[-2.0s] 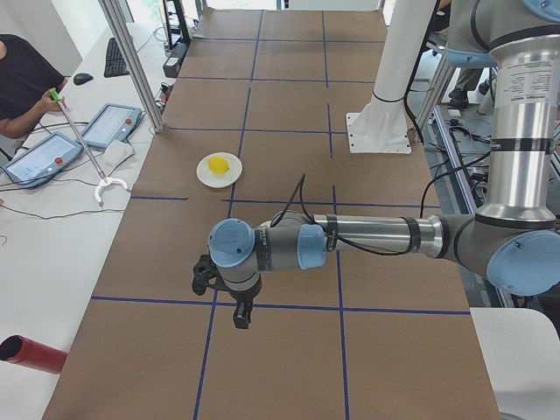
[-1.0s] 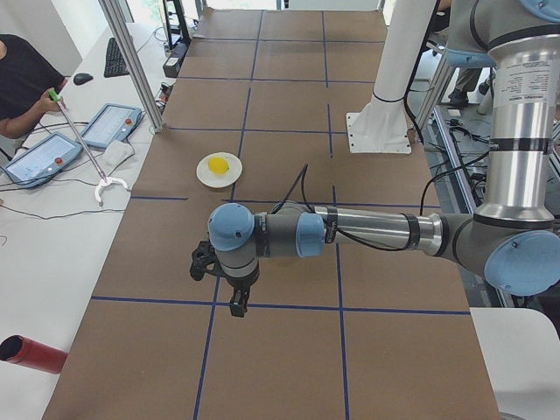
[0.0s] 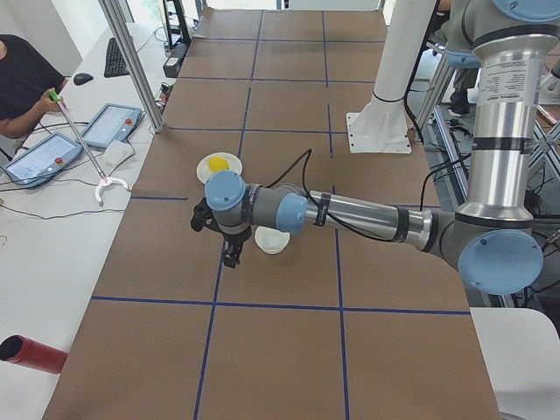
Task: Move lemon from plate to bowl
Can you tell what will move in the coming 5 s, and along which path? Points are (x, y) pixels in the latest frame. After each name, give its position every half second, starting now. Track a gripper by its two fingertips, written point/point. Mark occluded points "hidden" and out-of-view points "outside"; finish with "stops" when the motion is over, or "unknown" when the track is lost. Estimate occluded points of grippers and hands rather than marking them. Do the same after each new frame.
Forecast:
yellow lemon: (219, 165) (219, 165) (219, 165) (219, 165) (219, 165) (218, 164) (217, 162) (233, 177) (256, 199) (277, 220) (281, 223)
robot's left gripper: (231, 239)/(244, 214) (224, 180)/(238, 162) (212, 168)/(223, 151) (209, 168)/(219, 153) (210, 172)/(221, 158) (215, 174)/(225, 160) (212, 171)/(219, 161) (215, 164)/(223, 154) (242, 193)/(249, 181) (271, 229)/(275, 216) (275, 234)/(280, 220)

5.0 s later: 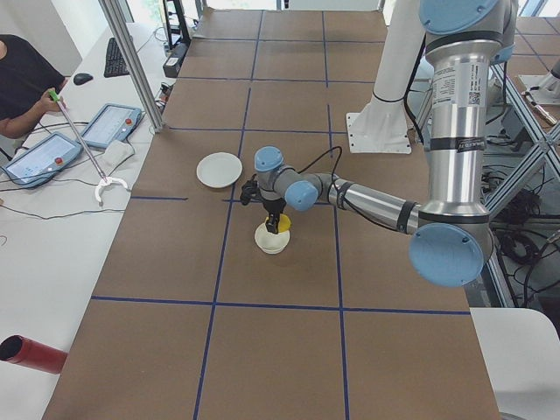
yellow lemon: (281, 223) (281, 227) (281, 230) (280, 234) (277, 240) (275, 242) (274, 242) hidden hidden hidden (274, 241)
robot's left gripper: (275, 234)/(280, 220) (276, 239)/(280, 225) (276, 243)/(280, 229) (271, 248)/(276, 234) (266, 249)/(274, 230) (252, 246)/(261, 226) (232, 273)/(242, 246) (239, 293)/(246, 261) (258, 301)/(262, 268) stops

